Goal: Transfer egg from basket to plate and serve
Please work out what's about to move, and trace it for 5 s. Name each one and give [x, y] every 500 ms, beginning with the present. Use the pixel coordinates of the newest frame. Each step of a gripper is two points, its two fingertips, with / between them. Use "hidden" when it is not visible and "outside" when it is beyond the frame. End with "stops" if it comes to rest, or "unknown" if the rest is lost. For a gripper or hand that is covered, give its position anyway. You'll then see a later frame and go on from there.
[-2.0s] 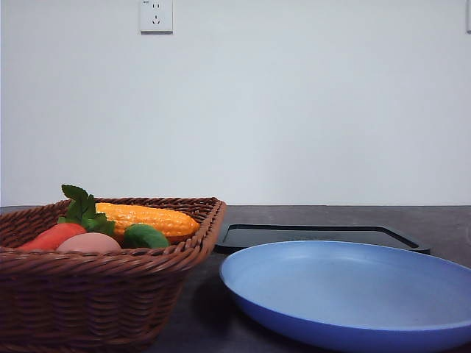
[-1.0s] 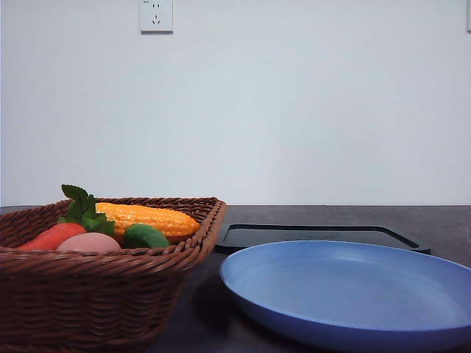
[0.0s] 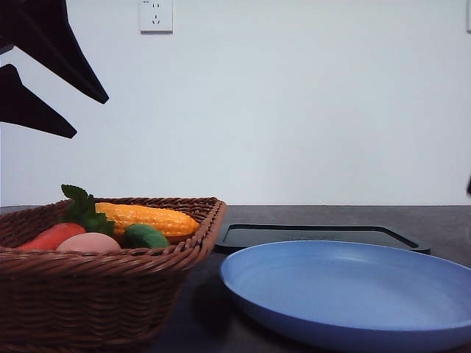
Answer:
brown egg: [89, 253] [89, 253] [89, 253] [89, 253] [89, 253] [92, 254] [89, 254] [123, 177] [205, 140] [322, 122] [322, 130]
blue plate: [355, 293] [355, 293] [359, 286] [387, 249] [417, 210] [421, 196] [421, 195] [404, 174] [381, 167] [350, 166] [349, 163]
left gripper: [106, 101]/[74, 135] [111, 98]/[78, 133] [110, 99]/[72, 141] [108, 124]/[59, 168] [127, 194]/[70, 214] [118, 261]/[62, 263] [112, 263]/[68, 260] [145, 187]/[101, 180] [231, 147]/[181, 147] [357, 122]/[296, 138] [358, 137]/[293, 147]
right gripper: outside [436, 282]/[470, 313] [450, 279]/[460, 295] [468, 230]/[470, 245] outside outside outside outside outside [449, 163]/[458, 178] [453, 158]/[461, 174]

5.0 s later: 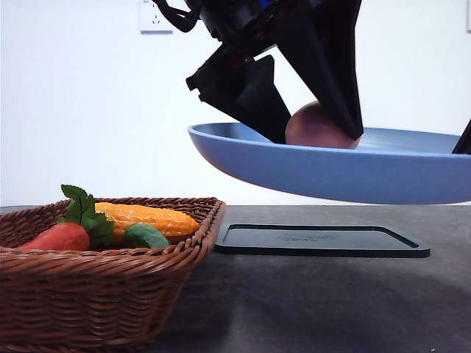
brown egg: [322, 130] [363, 143] [415, 182] [353, 170] [282, 215] [269, 219] stops
blue plate: [349, 163] [353, 174] [348, 204] [325, 179] [315, 221] [313, 227] stops
left gripper: [358, 137]/[293, 147] [334, 72]/[275, 104] [219, 0]/[181, 26] outside outside outside outside outside [47, 55]/[42, 60] outside outside
right gripper: [453, 158]/[461, 174] [453, 168]/[462, 184] [439, 192]/[449, 205] [391, 172]/[399, 179] [371, 217]/[379, 222] [364, 223]/[383, 234] [378, 188]/[399, 199] [396, 114]/[407, 120] [395, 76]/[402, 80] [386, 99]/[391, 104] [383, 101]/[387, 107]

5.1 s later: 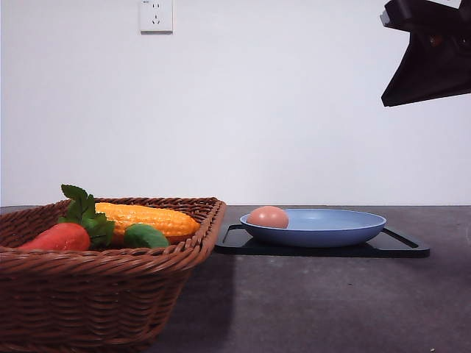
right gripper: [383, 99]/[386, 105] [383, 99]/[386, 105] [383, 99]/[386, 105] [383, 99]/[386, 105] [389, 96]/[393, 102] [396, 93]/[400, 98] outside outside outside outside outside

